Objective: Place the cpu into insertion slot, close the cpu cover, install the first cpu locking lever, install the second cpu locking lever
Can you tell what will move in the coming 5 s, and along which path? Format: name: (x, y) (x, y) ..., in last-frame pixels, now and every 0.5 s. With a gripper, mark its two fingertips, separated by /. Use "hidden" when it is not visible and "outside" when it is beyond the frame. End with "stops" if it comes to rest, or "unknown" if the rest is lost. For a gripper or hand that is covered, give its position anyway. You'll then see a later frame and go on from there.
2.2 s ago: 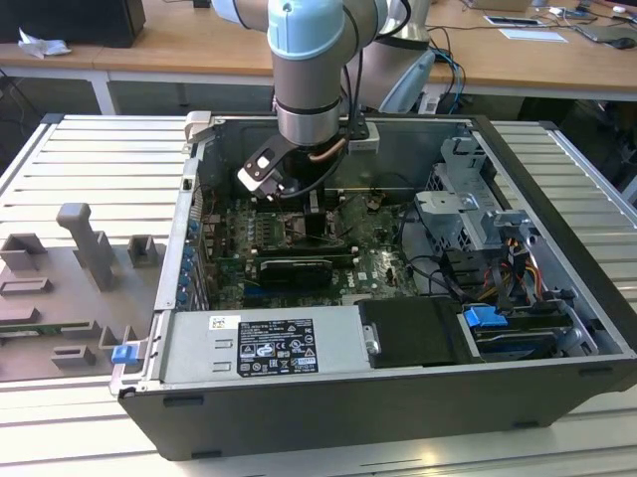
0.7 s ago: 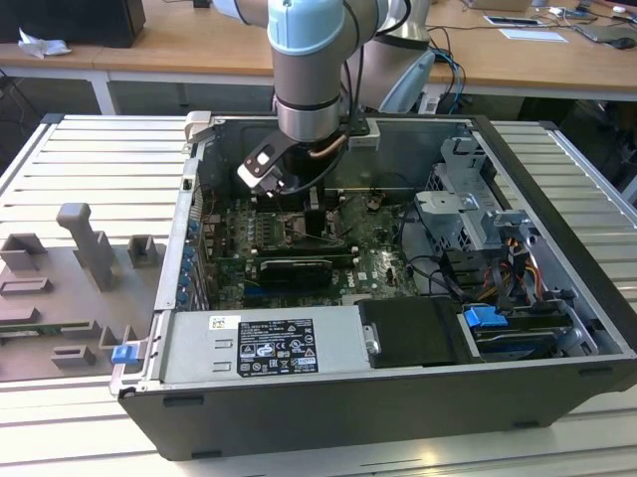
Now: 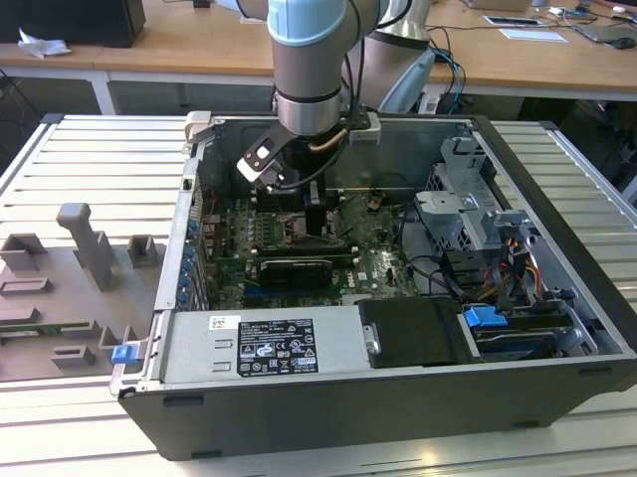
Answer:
gripper: (315, 235)/(312, 211) (315, 232)/(312, 209) (314, 227)/(313, 216) (314, 222)/(314, 221) (314, 221)/(314, 221) (314, 221)/(314, 221) (314, 220)/(314, 220) (314, 220)/(314, 219) (316, 219)/(316, 219) (317, 214)/(317, 213) (318, 206)/(318, 206)

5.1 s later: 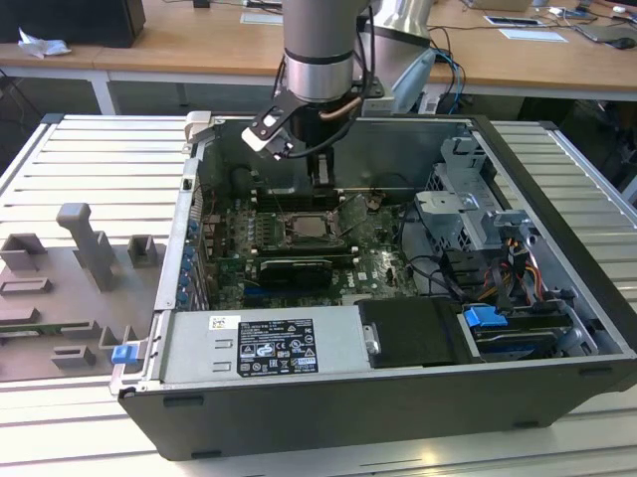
gripper: (320, 206)/(320, 206) (326, 206)/(326, 205) (327, 198)/(327, 197) (328, 194)/(328, 194) (330, 192)/(330, 192) (341, 192)/(341, 192) (345, 192)/(345, 192) (347, 192)/(347, 191) (354, 192)/(353, 191) (365, 193)/(365, 193) (369, 196)/(369, 195)

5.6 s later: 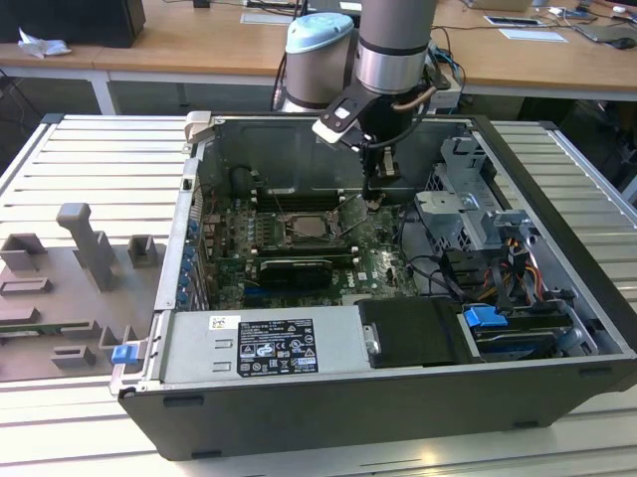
metal CPU socket cover: (349, 215) (347, 214) (344, 213) (342, 212) (339, 212) (335, 211) (333, 211) (326, 215) (313, 225) stops
gripper: (371, 198)/(371, 198) (377, 200)/(377, 200) (376, 205)/(376, 204) (372, 205)/(372, 205) (360, 206)/(360, 206) (354, 206)/(354, 206) (349, 206)/(349, 206) (345, 206)/(345, 206) (338, 206)/(338, 206) (333, 209)/(333, 209) (327, 212)/(327, 212)

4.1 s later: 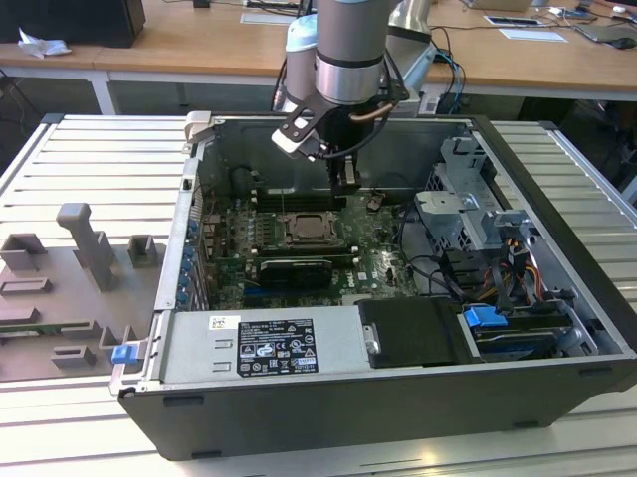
gripper: (337, 206)/(337, 206) (332, 210)/(332, 210) (325, 212)/(325, 212) (312, 212)/(312, 211) (311, 212)/(311, 211) (310, 211)/(310, 211) (311, 208)/(311, 208) (311, 205)/(311, 205) (311, 195)/(311, 195) stops

